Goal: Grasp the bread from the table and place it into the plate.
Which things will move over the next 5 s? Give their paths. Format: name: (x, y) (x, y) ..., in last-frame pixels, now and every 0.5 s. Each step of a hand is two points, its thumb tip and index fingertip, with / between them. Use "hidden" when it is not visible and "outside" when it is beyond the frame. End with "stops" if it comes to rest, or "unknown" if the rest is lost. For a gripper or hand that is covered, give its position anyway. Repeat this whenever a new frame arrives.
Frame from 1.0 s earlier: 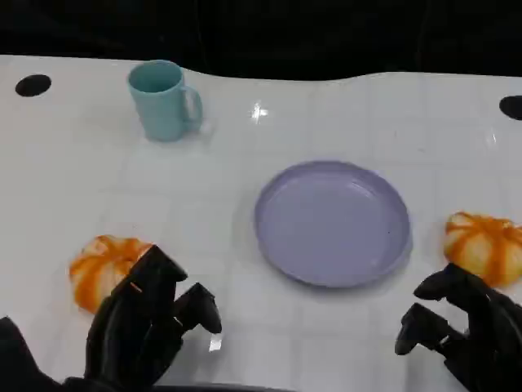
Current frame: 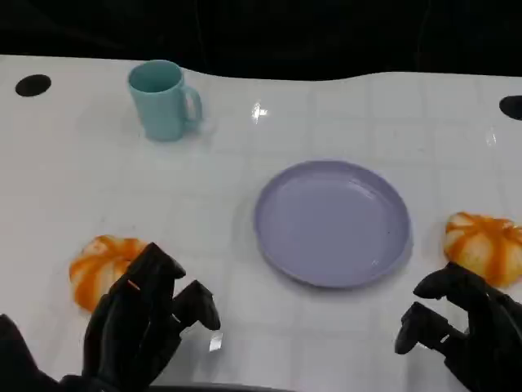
orange striped bread bun: (117, 274) (117, 274) (117, 274) (117, 274) (117, 274) (118, 269) (121, 262) (135, 236) (151, 205) (211, 176) (278, 154)
hand on the left: (217, 327)/(183, 274) (221, 311)/(214, 239) (194, 313)/(208, 221) (151, 317)/(176, 228) (125, 313)/(156, 241) (120, 304)/(151, 242) (123, 292)/(150, 235) (140, 264)/(160, 213) (162, 231)/(173, 188) (225, 205)/(232, 162) (292, 186)/(299, 142)

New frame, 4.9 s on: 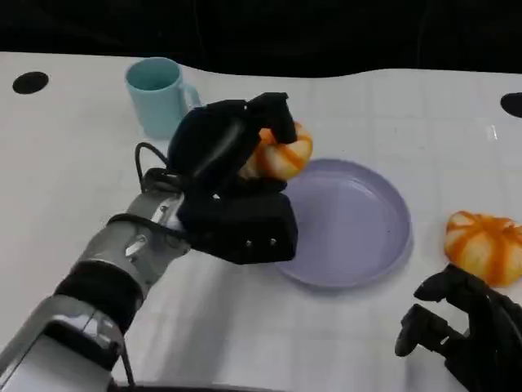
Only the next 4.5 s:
orange striped bread bun: (268, 154) (317, 156) (325, 185) (333, 215) (340, 244) stops
hand on the left: (284, 185)/(290, 140) (325, 188)/(338, 146) (325, 191)/(345, 146) (324, 195)/(353, 145) (324, 198)/(360, 145) (301, 220)/(321, 166) (279, 242)/(281, 188) (261, 276)/(251, 221) (245, 312)/(223, 258) (229, 349)/(196, 294)

